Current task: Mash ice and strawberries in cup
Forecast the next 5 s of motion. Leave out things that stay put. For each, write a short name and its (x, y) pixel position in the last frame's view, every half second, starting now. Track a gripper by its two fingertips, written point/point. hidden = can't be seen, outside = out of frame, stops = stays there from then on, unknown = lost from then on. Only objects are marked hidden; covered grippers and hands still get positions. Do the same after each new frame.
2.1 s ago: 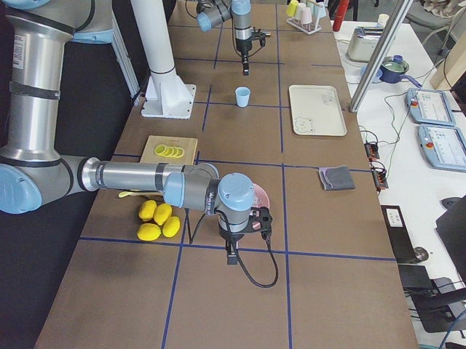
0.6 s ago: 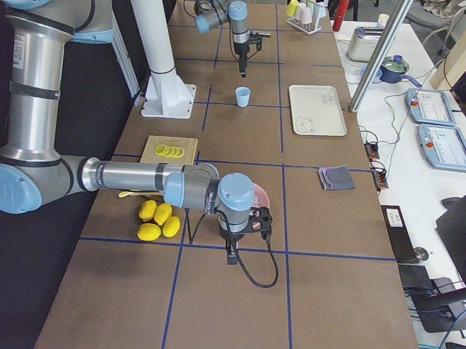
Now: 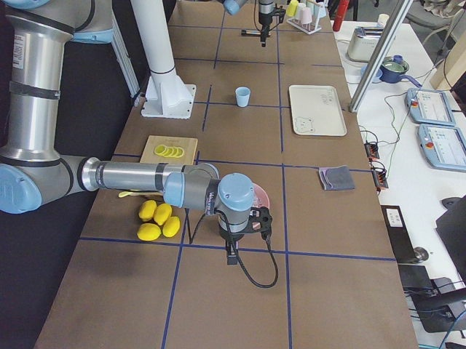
steel muddler with black tip: (256, 33) (256, 33) (256, 33) (256, 33) (256, 33) (256, 33) (256, 33) (257, 33) (266, 35) (274, 38) (274, 42)
robot's left gripper: (265, 40)/(262, 49) (281, 12)/(278, 19) (282, 3)/(278, 10) (279, 8)/(277, 15) (270, 23)/(268, 29) (264, 29)/(262, 35) (262, 31)/(260, 36) (263, 34)/(263, 36) (277, 32)/(275, 34) (289, 33)/(286, 34) (284, 38)/(280, 38)
robot's right gripper: (230, 232)/(231, 259) (231, 232)/(232, 259) (238, 232)/(240, 259) (240, 232)/(242, 259) (238, 232)/(240, 259) stops

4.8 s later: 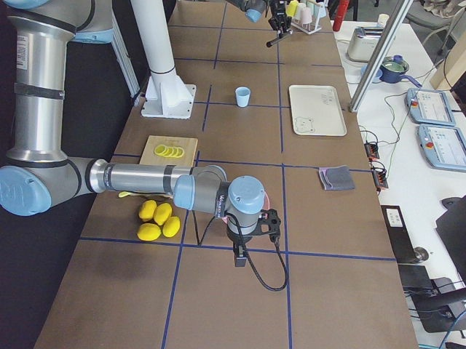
steel muddler with black tip: (279, 39) (268, 45) (260, 54) (254, 63) (249, 69) (246, 73) (242, 77) (239, 81) (243, 78) (245, 71) (245, 61)
robot's left gripper: (286, 38)/(282, 38) (280, 39)/(275, 40) (261, 49)/(255, 50) (257, 60)/(251, 61) (250, 67)/(244, 68) (247, 71)/(241, 72) (242, 76)/(236, 77) (242, 77)/(236, 78) (247, 73)/(242, 74) (252, 67)/(247, 68) (250, 57)/(245, 58)

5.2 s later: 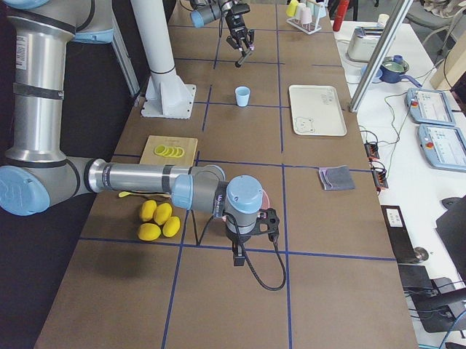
steel muddler with black tip: (245, 57) (250, 50) (260, 40) (273, 24) (267, 24) (262, 24) (257, 24) (256, 28) (255, 31) stops
robot's left gripper: (250, 55)/(245, 57) (256, 51)/(251, 54) (266, 42)/(263, 45) (282, 24)/(280, 27) (275, 19)/(275, 22) (264, 22)/(263, 25) (263, 26)/(263, 28) (262, 29)/(262, 31) (260, 32)/(260, 34) (261, 28)/(260, 35) (265, 14)/(262, 20)

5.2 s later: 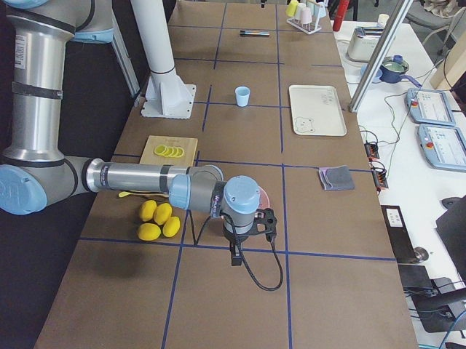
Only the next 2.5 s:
robot's left gripper: (266, 4)/(263, 11) outside stops

